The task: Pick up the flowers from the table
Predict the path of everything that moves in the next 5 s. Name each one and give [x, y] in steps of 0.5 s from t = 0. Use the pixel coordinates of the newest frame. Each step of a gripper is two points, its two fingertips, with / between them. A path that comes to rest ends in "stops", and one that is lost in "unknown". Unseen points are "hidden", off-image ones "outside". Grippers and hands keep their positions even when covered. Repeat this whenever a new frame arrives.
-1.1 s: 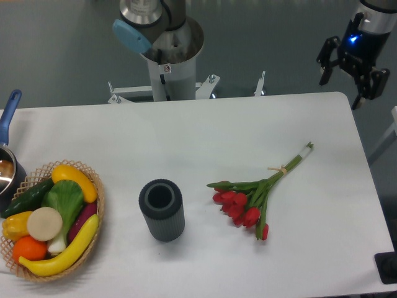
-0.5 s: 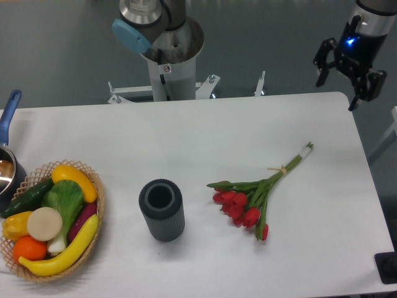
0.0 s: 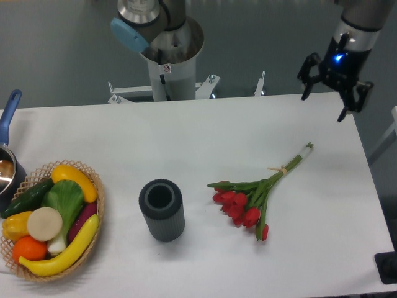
bouquet of red tulips: [256, 192] [256, 192] [256, 192] [256, 192] [256, 192] [256, 192] [256, 192] [256, 192] [260, 194] [275, 195] [309, 182]
gripper: [341, 118]/[307, 99] [315, 138]/[283, 119] [296, 164]/[269, 143] [285, 181]/[258, 161] [280, 192]/[254, 171] [276, 193]/[251, 173] [274, 195]/[249, 175] [266, 193]/[252, 182] [267, 192]/[258, 185] [282, 194]/[272, 188] [321, 185]/[305, 179]

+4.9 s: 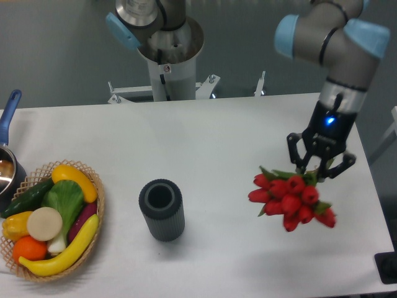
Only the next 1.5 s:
bouquet of red tulips: [300, 192] [344, 149] [349, 139] [350, 137]
gripper: [311, 190]/[297, 184] [348, 160]/[331, 154] [350, 158]/[332, 152] [350, 157]/[332, 151]

